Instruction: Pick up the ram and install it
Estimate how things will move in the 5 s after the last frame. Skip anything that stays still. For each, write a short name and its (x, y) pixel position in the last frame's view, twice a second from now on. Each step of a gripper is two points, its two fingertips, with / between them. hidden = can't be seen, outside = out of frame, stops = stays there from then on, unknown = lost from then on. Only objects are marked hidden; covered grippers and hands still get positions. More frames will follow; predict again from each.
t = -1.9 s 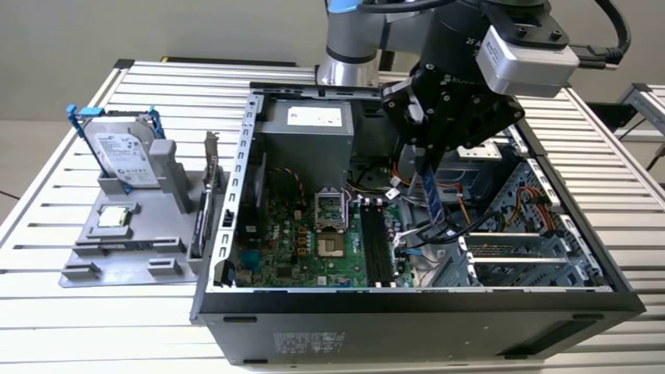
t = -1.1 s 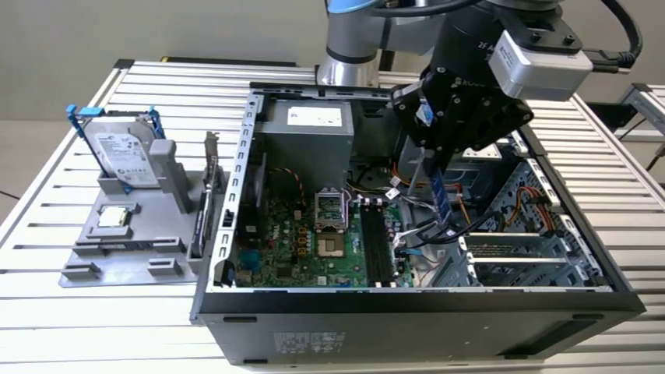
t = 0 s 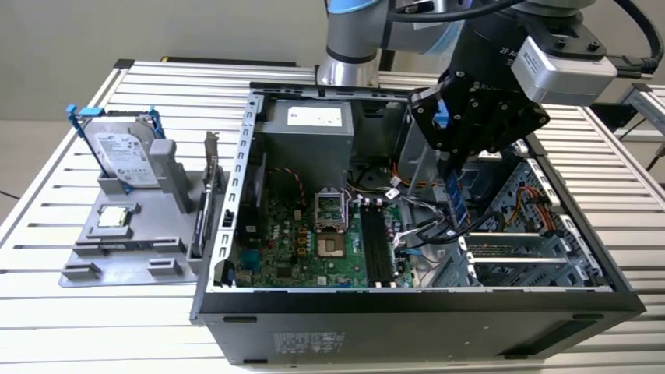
blue RAM stick: (454, 197) (455, 199) (456, 199) (456, 199) (455, 200) (453, 202) (453, 204) (452, 205) (451, 207) stops
gripper: (447, 173)/(447, 173) (448, 175)/(448, 175) (448, 176)/(448, 176) (448, 176)/(448, 176) (447, 178)/(447, 178) (446, 180)/(446, 180) (445, 181)/(445, 181) (444, 183)/(444, 183) (444, 185)/(444, 185) stops

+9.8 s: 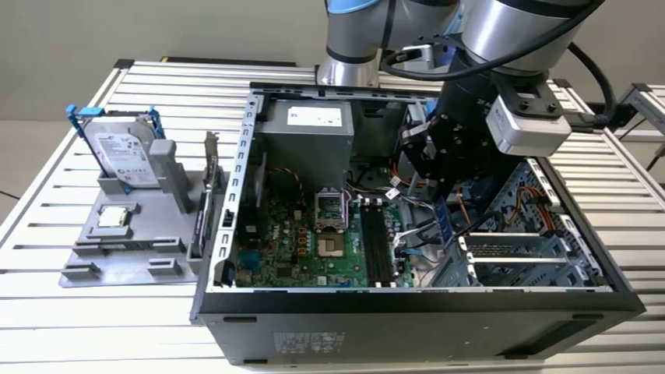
blue RAM stick: (442, 218) (442, 218) (442, 218) (442, 218) (441, 218) (438, 219) (436, 219) (434, 219) (431, 220) (428, 221) (425, 221)
gripper: (436, 197)/(436, 197) (436, 197)/(436, 197) (436, 197)/(436, 197) (435, 197)/(435, 197) (433, 197)/(433, 197) (429, 198)/(429, 198) (429, 198)/(429, 198) (427, 198)/(427, 198) (423, 198)/(423, 198) (421, 198)/(421, 198) (418, 199)/(418, 199)

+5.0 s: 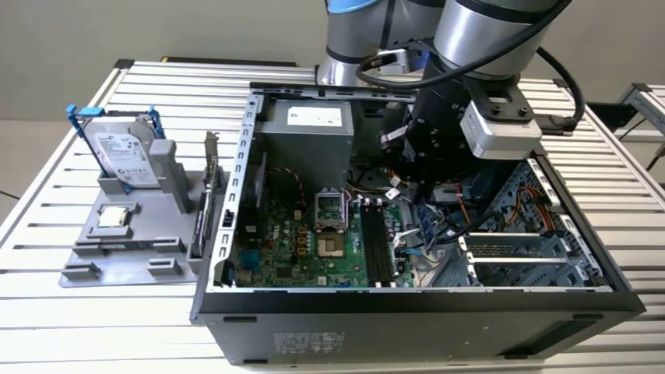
blue RAM stick: (425, 221) (422, 222) (420, 223) (417, 224) (416, 224) (414, 225) (413, 226) (412, 228) stops
gripper: (418, 199)/(418, 199) (415, 200)/(415, 200) (414, 200)/(414, 200) (411, 200)/(411, 200) (409, 201)/(409, 201) (408, 203)/(408, 203) (407, 204)/(407, 204) (407, 206)/(407, 206) stops

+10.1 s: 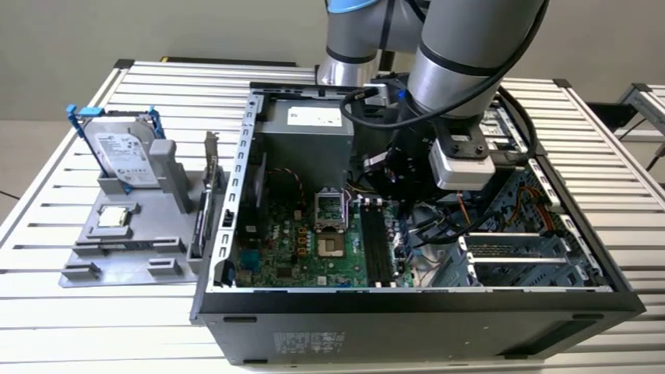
blue RAM stick: (403, 236) (403, 236) (402, 235) (401, 234) (400, 236) (398, 238) (396, 240) (396, 242) stops
gripper: (401, 214)/(401, 214) (400, 214)/(400, 214) (400, 212)/(400, 212) (399, 211)/(399, 211) (398, 212)/(398, 212) (396, 215)/(396, 215) (394, 218)/(394, 218) (393, 220)/(393, 220) stops

